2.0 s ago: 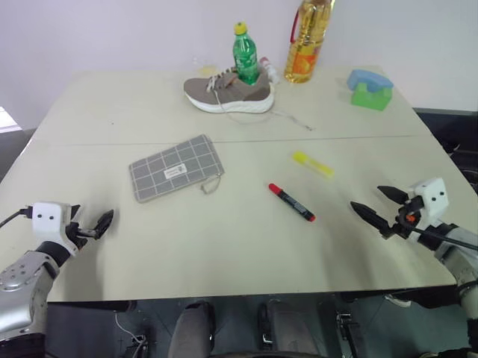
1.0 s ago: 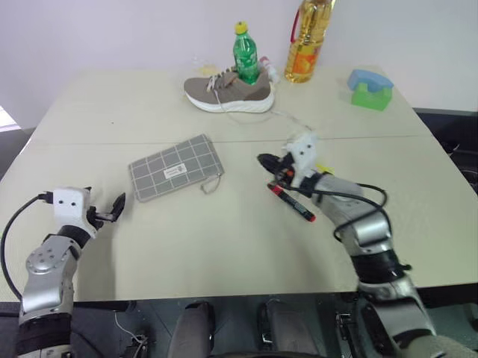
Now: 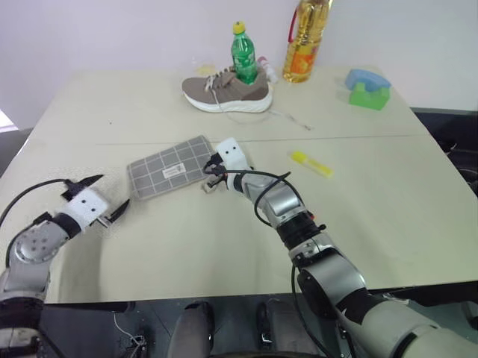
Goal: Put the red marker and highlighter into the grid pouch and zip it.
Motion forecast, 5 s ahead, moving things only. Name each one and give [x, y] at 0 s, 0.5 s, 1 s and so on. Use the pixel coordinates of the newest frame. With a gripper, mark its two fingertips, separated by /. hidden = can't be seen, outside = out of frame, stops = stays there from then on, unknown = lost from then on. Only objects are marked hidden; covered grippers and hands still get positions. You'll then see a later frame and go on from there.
gray grid zipper pouch: [175, 168] [175, 168] [177, 165] [201, 168] [208, 176] [205, 180] [204, 178] [208, 171] [218, 163] [221, 163] [222, 165]
left gripper: [104, 175]/[130, 199] [144, 171]/[152, 195] [160, 181]/[160, 187] [184, 186]/[186, 191] [195, 196]/[199, 205] [182, 187]/[190, 216] [193, 186]/[196, 205] [194, 187]/[192, 193] [195, 178]/[198, 182] [198, 178]/[202, 182] [202, 181]/[205, 186]
right gripper: [206, 166]/[209, 163] [205, 167]/[208, 164] [213, 167]/[216, 164] [242, 161]/[244, 159] [237, 169]/[240, 167] [233, 173]/[235, 170] [232, 173]/[234, 170] [239, 171]/[242, 168] [253, 162]/[255, 160] stops

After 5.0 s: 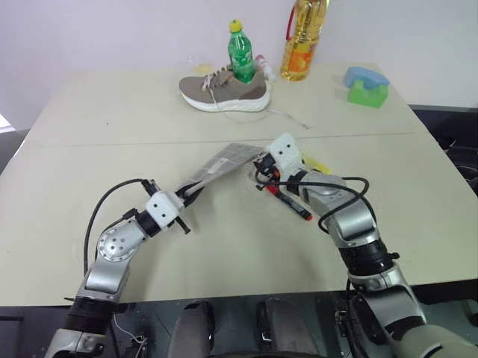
gray grid zipper pouch: [222, 165] [222, 162] [223, 158] [225, 155] [231, 157] [237, 158] [243, 163] [251, 172] [257, 173] [242, 164] [238, 161]
red and black marker: [291, 202] [291, 202] [291, 202] [291, 202] [291, 190] [292, 175] [287, 174] [270, 179] [252, 177] hidden hidden
left gripper: [202, 181]/[205, 186] [203, 179]/[206, 183] [202, 174]/[204, 178] [200, 169]/[202, 173] [204, 171]/[206, 175] [207, 173]/[209, 177] [212, 175]/[214, 180] [220, 180]/[221, 185] [224, 182]/[226, 187] [208, 174]/[210, 178] [206, 172]/[208, 177]
right gripper: [252, 163]/[255, 161] [256, 181]/[264, 174] [268, 200]/[283, 187] [281, 219]/[302, 200] [291, 204]/[303, 192] [297, 187]/[304, 178] [292, 183]/[297, 175] [267, 185]/[269, 178] [255, 188]/[265, 156] [297, 180]/[320, 156] [308, 177]/[326, 160]

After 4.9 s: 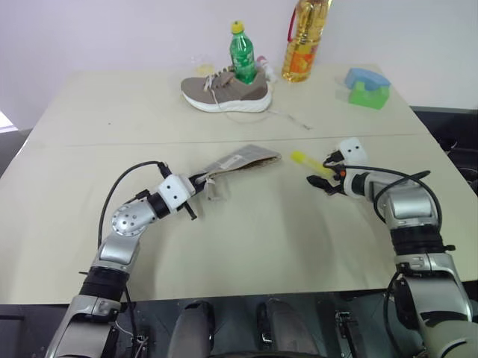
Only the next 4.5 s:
gray grid zipper pouch: [238, 161] [235, 159] [237, 159] [245, 163] [263, 176] [268, 172] [268, 150] [270, 152] [253, 160] [262, 174]
yellow highlighter: [312, 164] [310, 157] [292, 167] [287, 172] [278, 180] [274, 180] hidden hidden hidden hidden
left gripper: [207, 173]/[209, 177] [203, 170]/[205, 175] [207, 170]/[209, 175] [212, 174]/[214, 179] [229, 184]/[231, 189] [233, 182]/[235, 187] [234, 161]/[238, 166] [234, 161]/[239, 167] [217, 162]/[226, 166] [215, 173]/[223, 184]
right gripper: [306, 178]/[326, 160] [314, 172]/[326, 160] [301, 183]/[310, 170] [296, 185]/[305, 173] [286, 192]/[290, 173] [269, 201]/[274, 165] [251, 186]/[267, 160] [249, 171]/[253, 167] [321, 129]/[323, 126] [317, 164]/[329, 154]

